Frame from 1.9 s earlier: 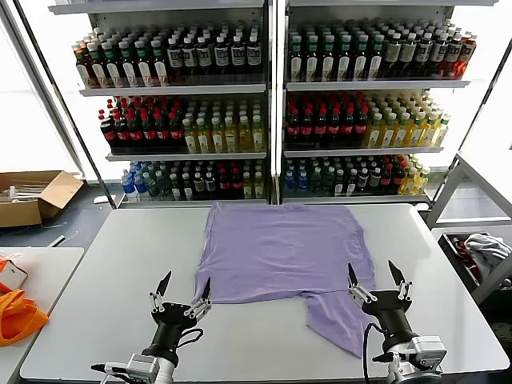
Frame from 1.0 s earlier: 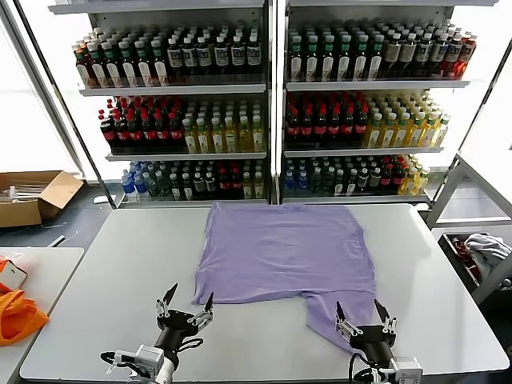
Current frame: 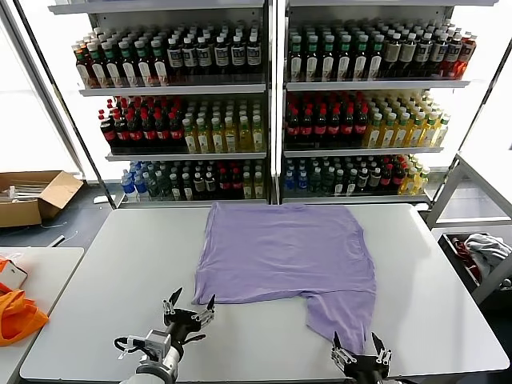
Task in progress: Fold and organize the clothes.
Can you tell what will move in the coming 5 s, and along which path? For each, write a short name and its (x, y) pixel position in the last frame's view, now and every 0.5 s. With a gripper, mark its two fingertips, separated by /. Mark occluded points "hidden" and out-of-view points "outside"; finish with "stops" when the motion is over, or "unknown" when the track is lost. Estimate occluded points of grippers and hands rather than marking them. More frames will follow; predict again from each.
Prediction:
purple T-shirt: (290, 261) (290, 261) (289, 260) (287, 260) (286, 258) (284, 252) (284, 247) (283, 242) (282, 238) stops
robot's left gripper: (184, 288)/(215, 294) (185, 288)/(216, 293) (192, 296)/(213, 300) (201, 298)/(204, 298) (203, 290)/(205, 290) (207, 271)/(209, 271) (207, 255)/(208, 255) (208, 246)/(209, 247) (211, 243)/(215, 244) (198, 239)/(218, 242) (194, 248)/(222, 252)
robot's right gripper: (372, 338)/(335, 337) (371, 345)/(335, 344) (361, 345)/(337, 345) (350, 344)/(346, 344) (352, 322)/(349, 321) (356, 283)/(353, 283) (354, 246)/(352, 246) (354, 233)/(352, 233) (348, 239)/(342, 240) (357, 239)/(333, 239) (385, 261)/(353, 257)

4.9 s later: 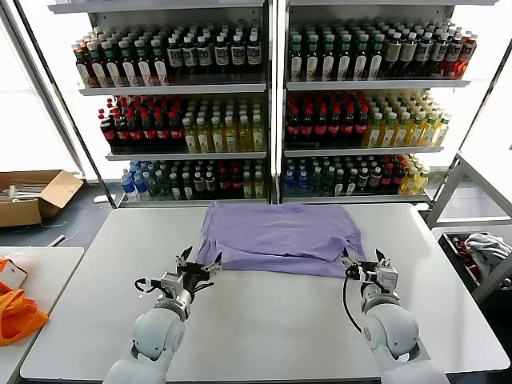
purple T-shirt: (282, 238) (282, 238) (282, 238) (284, 240) (285, 244) (288, 257) (290, 282) (292, 292) stops
robot's left gripper: (193, 246)/(222, 251) (188, 251)/(217, 255) (187, 252)/(215, 256) (198, 259)/(212, 262) (205, 267)/(207, 267) (206, 279)/(207, 280) (201, 317)/(202, 317) (195, 329)/(204, 330) (179, 301)/(209, 306) (196, 263)/(228, 275) (206, 247)/(233, 258)
robot's right gripper: (381, 257)/(350, 254) (388, 268)/(357, 264) (379, 274)/(349, 271) (367, 280)/(351, 279) (363, 284)/(360, 284) (368, 291)/(366, 290) (382, 320)/(379, 320) (395, 327)/(378, 326) (425, 293)/(386, 289) (391, 244)/(357, 251) (366, 223)/(338, 231)

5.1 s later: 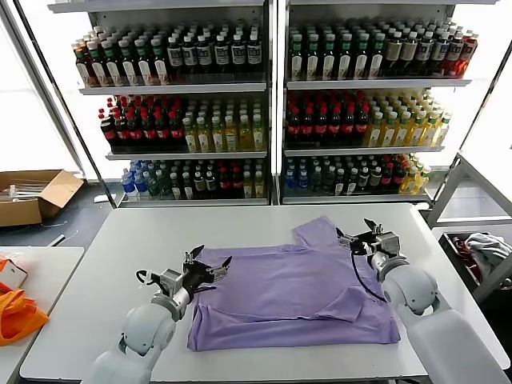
purple T-shirt: (293, 294) (293, 294) (293, 294) (292, 294) (292, 294) (287, 294) (287, 294) (290, 288) (290, 298) (290, 308) (291, 310)
robot's left gripper: (205, 245)/(232, 255) (192, 239)/(217, 246) (190, 241)/(216, 247) (191, 245)/(216, 250) (200, 253)/(216, 256) (206, 258)/(208, 259) (210, 254)/(211, 254) (207, 249)/(208, 249) (205, 260)/(207, 261) (207, 283)/(208, 283) (208, 288)/(211, 289)
robot's right gripper: (363, 220)/(336, 227) (345, 207)/(320, 213) (344, 211)/(319, 215) (341, 223)/(316, 226) (337, 231)/(319, 233) (325, 234)/(322, 235) (328, 226)/(327, 226) (340, 211)/(339, 211) (351, 240)/(349, 240) (366, 274)/(364, 274) (366, 289)/(364, 289)

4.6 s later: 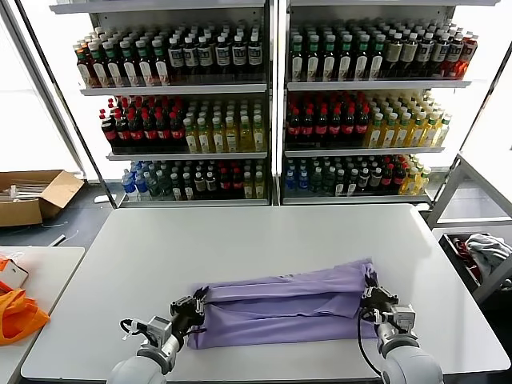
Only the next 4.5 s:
purple T-shirt: (290, 310) (291, 310) (292, 310) (290, 310) (277, 309) (265, 309) (250, 308) (229, 305) (207, 303) (190, 302)
robot's left gripper: (207, 285)/(209, 285) (207, 286)/(213, 288) (193, 279)/(217, 286) (188, 291)/(219, 293) (186, 304)/(211, 303) (195, 305)/(201, 304) (151, 286)/(154, 286) (64, 254)/(67, 255) (134, 261)/(137, 262) (196, 270)/(198, 270)
robot's right gripper: (367, 278)/(365, 278) (367, 289)/(363, 289) (400, 273)/(375, 272) (412, 264)/(375, 263) (406, 262)/(370, 261) (410, 255)/(374, 254) (407, 249)/(371, 248) (405, 249)/(369, 247) (407, 257)/(370, 254) (409, 264)/(371, 261)

